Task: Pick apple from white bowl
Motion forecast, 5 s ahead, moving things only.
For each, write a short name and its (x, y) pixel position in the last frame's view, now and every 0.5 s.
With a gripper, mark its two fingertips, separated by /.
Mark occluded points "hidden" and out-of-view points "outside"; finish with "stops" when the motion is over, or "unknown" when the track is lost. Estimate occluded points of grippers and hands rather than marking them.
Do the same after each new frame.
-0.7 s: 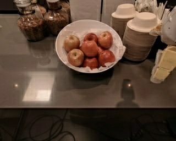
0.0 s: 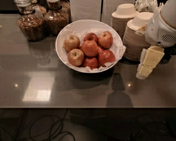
red apple: (90, 48) (90, 48) (90, 48) (90, 48) (90, 48) (90, 48) (90, 48) (90, 48) (90, 48) (90, 47) (92, 44)
robot gripper: (140, 78)/(136, 33) (128, 73)/(125, 31) (116, 69)/(113, 30) (106, 65)/(102, 29) (100, 65)/(96, 32) (95, 64)/(89, 34) (92, 63)/(87, 36) (92, 63)/(88, 38) (92, 62)/(89, 40) (92, 60)/(89, 40) (92, 56)/(91, 37)

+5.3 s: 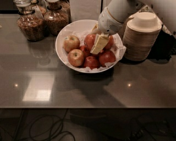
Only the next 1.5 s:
red apple: (93, 42) (91, 37) (89, 33) (88, 30)
robot gripper: (93, 53)/(91, 35) (91, 49)/(89, 30) (89, 46)/(87, 25) (87, 44)/(85, 21)

